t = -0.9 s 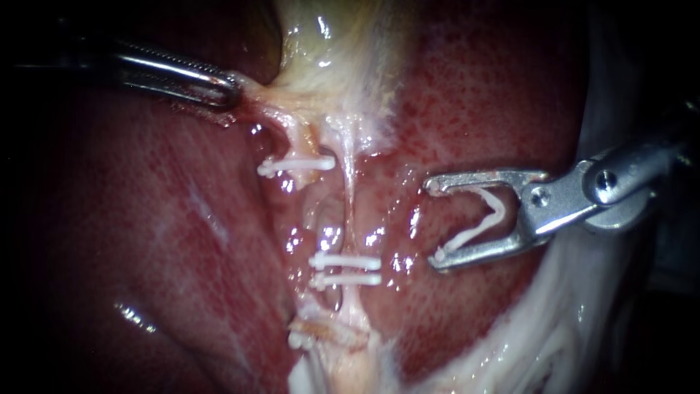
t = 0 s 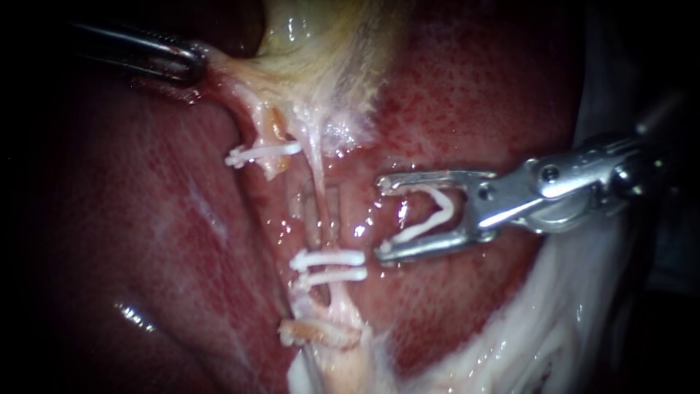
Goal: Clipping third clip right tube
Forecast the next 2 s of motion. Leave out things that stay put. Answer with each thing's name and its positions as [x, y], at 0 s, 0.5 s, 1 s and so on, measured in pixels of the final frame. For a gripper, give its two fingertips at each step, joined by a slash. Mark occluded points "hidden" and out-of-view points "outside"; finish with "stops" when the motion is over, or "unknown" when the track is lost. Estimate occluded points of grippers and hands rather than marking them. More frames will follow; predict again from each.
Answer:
white surgical clip: [419, 214] [364, 203] [329, 197] [324, 198] [319, 200]
right gripper: [380, 184]/[376, 255] [327, 177]/[320, 237] [292, 177]/[285, 224] [285, 186]/[280, 221] [278, 195]/[275, 217]

